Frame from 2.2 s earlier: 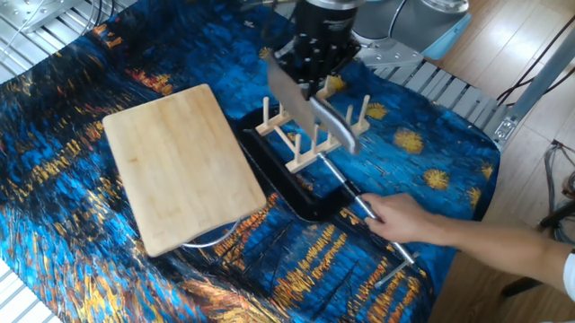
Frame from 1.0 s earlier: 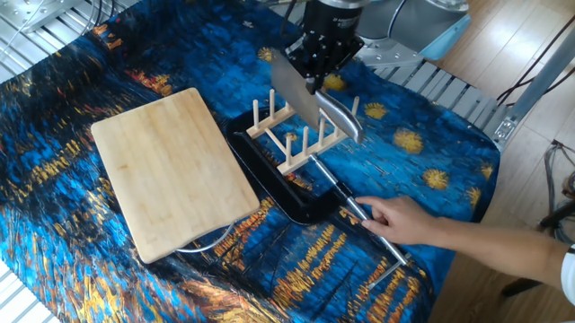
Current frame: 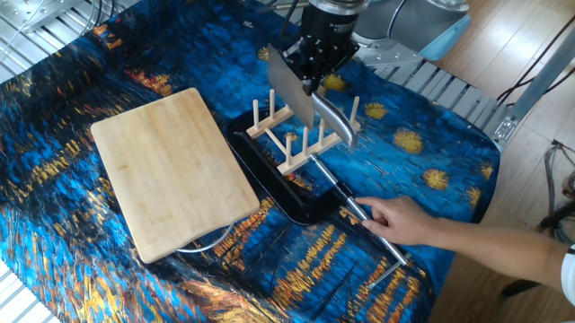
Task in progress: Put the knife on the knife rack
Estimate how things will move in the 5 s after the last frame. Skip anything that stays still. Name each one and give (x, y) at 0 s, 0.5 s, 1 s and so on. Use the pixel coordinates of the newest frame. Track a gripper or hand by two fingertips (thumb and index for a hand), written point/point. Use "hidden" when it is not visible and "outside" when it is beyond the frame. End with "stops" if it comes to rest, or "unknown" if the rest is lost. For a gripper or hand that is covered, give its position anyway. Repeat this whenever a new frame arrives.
steel cleaver knife: (305, 96) (302, 99) (299, 102) (297, 106) (296, 109) (298, 109) (303, 104) (304, 103) (306, 122) (312, 130) (318, 132)
black C-clamp with steel screw: (306, 193) (306, 193) (306, 193) (306, 193) (303, 194) (293, 197) stops
human hand: (362, 223)/(356, 200) (362, 223)/(356, 200) (362, 223)/(355, 200) (362, 224)/(354, 200) (358, 229)/(348, 210) (347, 241)/(338, 235) (345, 245)/(335, 240) stops
gripper: (310, 90)/(309, 91) (305, 88)/(305, 88) (303, 96)/(303, 96) (300, 102)/(300, 102) (300, 103)/(300, 103) (300, 102)/(300, 102) (306, 94)/(306, 94) (308, 89)/(307, 89) (301, 108)/(300, 108) (306, 106)/(305, 106) (311, 103)/(310, 103)

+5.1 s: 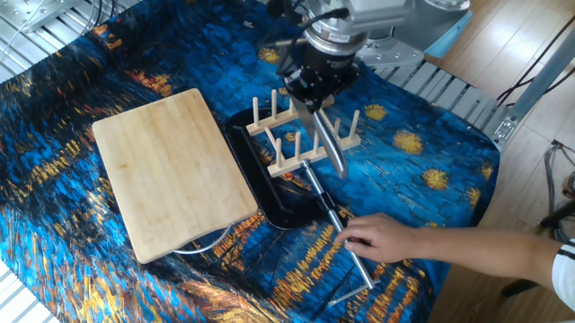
steel cleaver knife: (319, 132) (320, 141) (316, 149) (315, 152) (314, 154) (314, 156) (314, 148) (314, 134) (316, 127) stops
wooden peg rack: (302, 130) (302, 130) (302, 130) (302, 130) (302, 130) (302, 130) (302, 127) (302, 121) (301, 116) stops
black C-clamp with steel screw: (290, 197) (290, 197) (290, 197) (290, 197) (290, 197) (290, 197) (296, 194) (307, 188) (313, 183) stops
human hand: (345, 245)/(335, 241) (344, 246)/(335, 241) (344, 247)/(335, 242) (344, 248)/(335, 243) (344, 249)/(336, 244) (343, 251)/(337, 245) (354, 242)/(347, 235) (371, 227)/(365, 218) (347, 273)/(338, 257) (265, 275)/(250, 255) (240, 286)/(225, 266)
gripper: (313, 107)/(312, 107) (316, 123)/(316, 123) (308, 135)/(308, 135) (306, 142)/(305, 142) (307, 143)/(304, 143) (322, 138)/(298, 145) (326, 119)/(300, 124) (316, 67)/(287, 65) (282, 46)/(262, 37) (266, 52)/(255, 45) (263, 58)/(251, 51)

